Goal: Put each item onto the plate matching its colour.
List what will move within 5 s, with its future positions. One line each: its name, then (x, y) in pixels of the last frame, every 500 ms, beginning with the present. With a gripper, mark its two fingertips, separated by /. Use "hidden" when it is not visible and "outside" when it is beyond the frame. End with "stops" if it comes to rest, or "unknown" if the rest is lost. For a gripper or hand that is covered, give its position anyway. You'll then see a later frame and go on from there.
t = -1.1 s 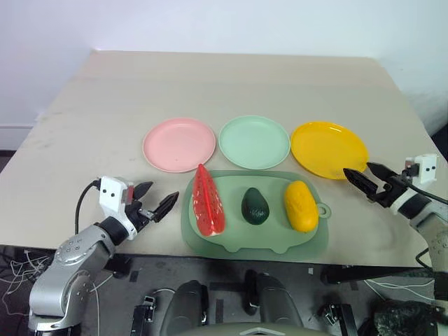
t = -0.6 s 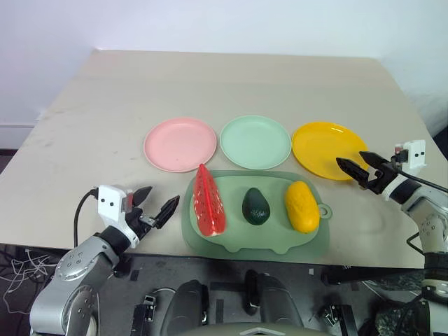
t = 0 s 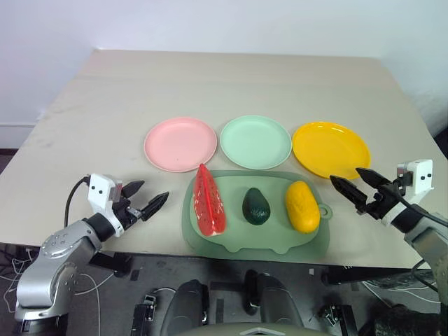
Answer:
yellow mango: (302, 207) (301, 203) (301, 198) (300, 193) (335, 141) (333, 144) stops
dark green avocado: (255, 207) (255, 207) (255, 207) (255, 207) (255, 207) (255, 207) (255, 207) (256, 206) (258, 205) (258, 189) (259, 144)
left gripper: (145, 181)/(169, 192) (149, 178)/(173, 190) (154, 180)/(177, 193) (160, 181)/(181, 196) (157, 178)/(180, 192) (158, 180)/(181, 194) (162, 178)/(184, 193) (159, 182)/(182, 197) (156, 183)/(179, 198) (156, 182)/(179, 196) (156, 180)/(179, 194)
right gripper: (330, 175)/(356, 167) (311, 185)/(338, 174) (297, 192)/(324, 179) (283, 198)/(310, 185) (318, 148)/(342, 136) (305, 151)/(331, 137) (250, 200)/(272, 178) (241, 209)/(263, 190) (241, 209)/(263, 192) (247, 198)/(267, 181) (249, 154)/(270, 138)

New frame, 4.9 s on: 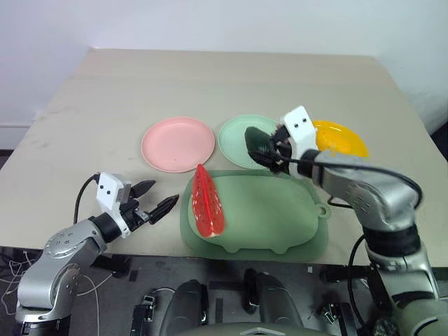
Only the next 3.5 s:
red watermelon slice: (208, 202) (208, 202) (208, 202) (209, 200) (206, 199) (206, 181) (198, 148) (183, 132)
left gripper: (156, 181)/(179, 195) (165, 173)/(191, 187) (183, 169)/(213, 183) (195, 186)/(228, 196) (193, 196)/(219, 204) (191, 183)/(212, 190) (185, 150)/(207, 157) (170, 129)/(197, 135)
right gripper: (248, 153)/(270, 136) (251, 146)/(272, 129) (255, 138)/(279, 117) (267, 149)/(289, 127) (270, 154)/(293, 132) (270, 154)/(294, 132) (269, 156)/(292, 134) (266, 162)/(290, 140)

